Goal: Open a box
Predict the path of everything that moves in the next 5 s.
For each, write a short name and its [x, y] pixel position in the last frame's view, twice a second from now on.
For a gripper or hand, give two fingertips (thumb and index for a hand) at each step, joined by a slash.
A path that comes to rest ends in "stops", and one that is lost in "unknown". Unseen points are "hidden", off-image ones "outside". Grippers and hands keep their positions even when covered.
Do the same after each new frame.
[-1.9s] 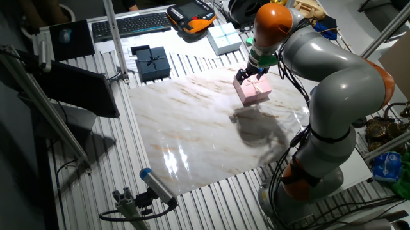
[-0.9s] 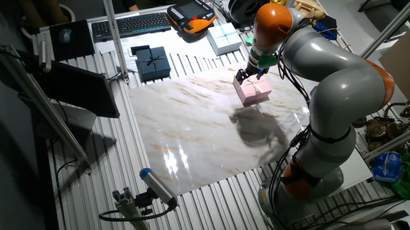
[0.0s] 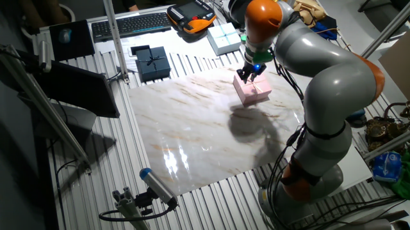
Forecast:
human hand: [131, 10]/[136, 11] [131, 10]/[136, 11] [131, 10]/[136, 11] [133, 9]/[138, 10] [145, 8]/[140, 10] [138, 9]/[144, 9] stops

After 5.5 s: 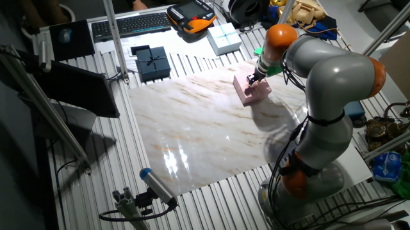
gripper: [249, 84]/[257, 81] [251, 84]/[255, 82] [251, 84]/[255, 82] [251, 84]/[255, 82] [251, 84]/[255, 82] [252, 83]/[253, 83] [252, 83]/[253, 83] [252, 81]/[253, 81] [253, 79]/[254, 79] [252, 77]/[253, 77] [248, 77]/[249, 77]

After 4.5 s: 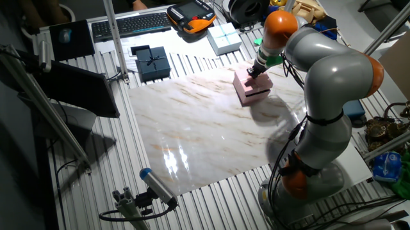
pink box lid with ribbon bow: [253, 80] [250, 80] [247, 81] [243, 83] [242, 84] [242, 85] [242, 84] [237, 83] [229, 85] [222, 88] [220, 91]
gripper: [252, 77]/[253, 77] [249, 77]/[250, 77] [244, 78]/[245, 78] [240, 81]/[241, 80] [240, 81]/[241, 81] [240, 81]/[241, 81] [240, 81]/[241, 81] [237, 80]/[238, 80] [227, 81]/[228, 80] [220, 85]/[221, 85] [218, 88]/[219, 87]

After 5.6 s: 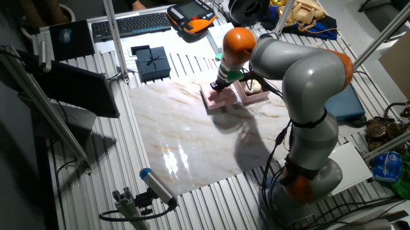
gripper: [217, 91]/[218, 91] [218, 95]/[219, 94] [219, 96]/[220, 95] [218, 97]/[220, 96] [217, 94]/[222, 93] [221, 88]/[222, 88] [227, 84]/[227, 84] [230, 81]/[230, 81] [233, 80]/[233, 80] stops

